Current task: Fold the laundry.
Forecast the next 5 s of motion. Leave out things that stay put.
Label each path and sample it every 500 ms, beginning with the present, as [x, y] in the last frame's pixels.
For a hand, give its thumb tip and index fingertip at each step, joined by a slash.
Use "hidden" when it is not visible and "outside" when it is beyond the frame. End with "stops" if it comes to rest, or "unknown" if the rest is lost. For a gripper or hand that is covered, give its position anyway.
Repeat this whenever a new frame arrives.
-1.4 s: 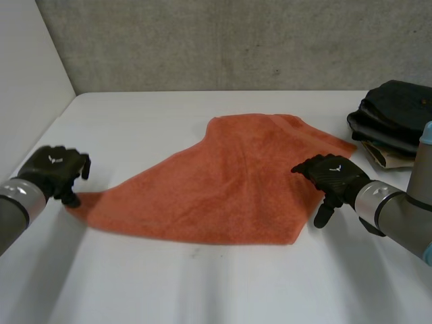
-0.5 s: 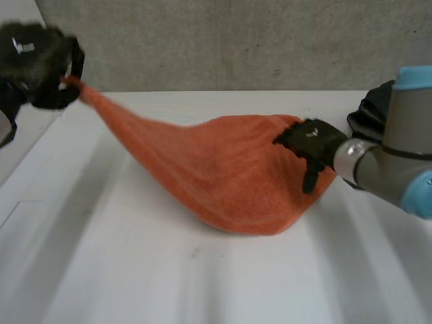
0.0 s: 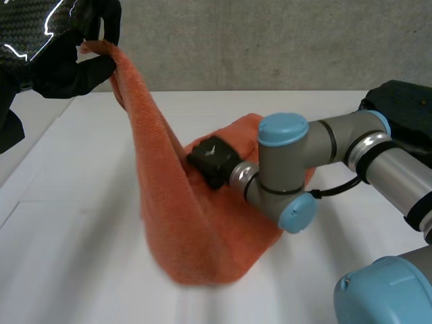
orange towel: [206, 190] [196, 175] [187, 160] [184, 152] [211, 168] [238, 185] [222, 164] [196, 134] [170, 122] [161, 135] [245, 191]
left robot hand: [111, 63]/[110, 45] outside outside outside outside [109, 146]/[111, 136] [98, 86]/[101, 75] [84, 12]/[89, 0] outside outside [91, 159]/[97, 148]
right robot hand: [212, 186]/[188, 159] [220, 174]/[200, 151] [227, 163]/[212, 142] [242, 156]/[229, 137] [287, 170]/[266, 144] [331, 185]/[303, 152] [334, 146]/[315, 110] [328, 94]/[320, 54] [275, 171]/[269, 135] [274, 168]/[268, 146] [326, 192]/[308, 176]

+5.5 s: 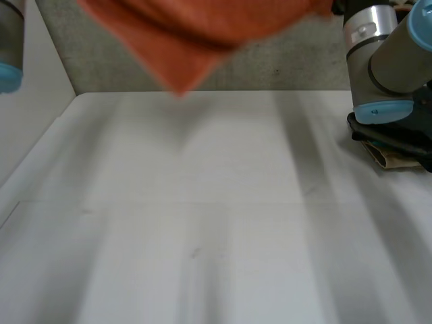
orange towel: [203, 7] [215, 114] [222, 157] [226, 163] [225, 163] [215, 161] [205, 159] [223, 163] [242, 144] [238, 18] [207, 136]
left robot hand: outside [92, 171]/[97, 159] [91, 174]/[96, 158] [89, 178]/[95, 156] [81, 170]/[87, 165] [84, 175]/[91, 165] [93, 182]/[101, 161] [71, 162]/[75, 151] [43, 145]/[44, 138] outside [61, 133]/[66, 128]
right robot hand: [335, 11]/[329, 0] [310, 145]/[298, 128] [314, 196]/[300, 173] [333, 201]/[321, 172] [327, 212]/[318, 177] [330, 194]/[323, 168] [342, 167]/[337, 154] [379, 156]/[375, 140] [419, 171]/[416, 152] outside [332, 159]/[324, 142]

